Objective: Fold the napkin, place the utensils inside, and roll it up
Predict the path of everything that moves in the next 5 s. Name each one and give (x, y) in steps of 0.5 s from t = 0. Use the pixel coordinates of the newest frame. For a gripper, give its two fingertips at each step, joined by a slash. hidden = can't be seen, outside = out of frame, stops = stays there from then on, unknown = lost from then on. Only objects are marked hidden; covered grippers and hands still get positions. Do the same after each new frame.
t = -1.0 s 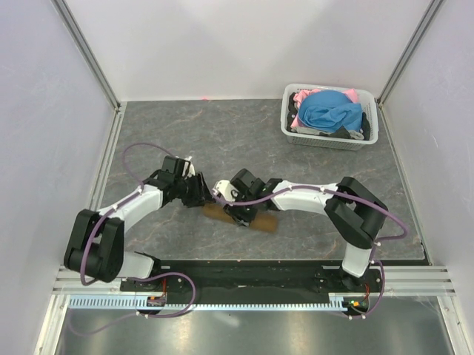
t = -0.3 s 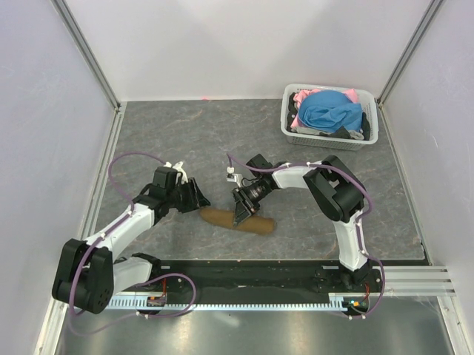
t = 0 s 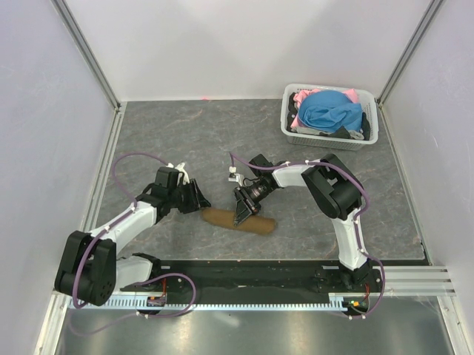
robot's left gripper: (205, 206)/(210, 205) (204, 210)/(211, 207) (210, 211)/(210, 211) (213, 209)/(213, 209) (215, 208)/(215, 208) (215, 208)/(215, 208) (202, 198)/(216, 194) (200, 206)/(213, 202) (208, 205)/(212, 204) (213, 207)/(213, 207) (215, 207)/(215, 207)
robot's right gripper: (235, 225)/(238, 224) (235, 224)/(238, 224) (235, 224)/(238, 224) (239, 212)/(248, 204) (235, 225)/(243, 207) (239, 228)/(245, 213) (237, 219)/(240, 213) (235, 218)/(239, 216) (236, 220)/(239, 220) (235, 215)/(244, 211) (234, 227)/(243, 209)

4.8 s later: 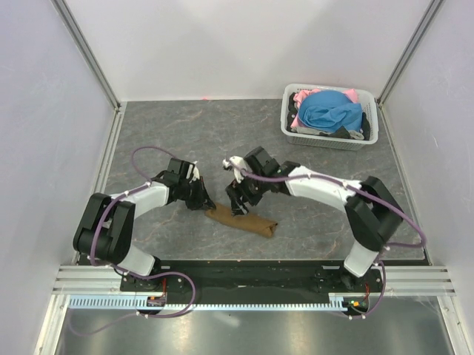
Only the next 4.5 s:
brown rolled napkin: (241, 220) (241, 223) (242, 221) (243, 216) (244, 215) (244, 216) (245, 214) (246, 211) stops
robot's left gripper: (215, 207)/(215, 207) (215, 207)/(215, 207) (215, 207)/(216, 206) (205, 196)/(219, 192) (209, 198)/(220, 194) (216, 201)/(221, 199) (219, 200)/(220, 200) (218, 192)/(223, 191) (196, 183)/(215, 178) (169, 166)/(192, 165)
robot's right gripper: (233, 214)/(242, 201) (236, 227)/(244, 208) (238, 225)/(243, 215) (240, 217)/(243, 214) (239, 218)/(241, 217) (240, 219)/(242, 219) (238, 215)/(245, 214) (245, 204)/(258, 196) (258, 188)/(275, 177) (283, 177)/(305, 169)

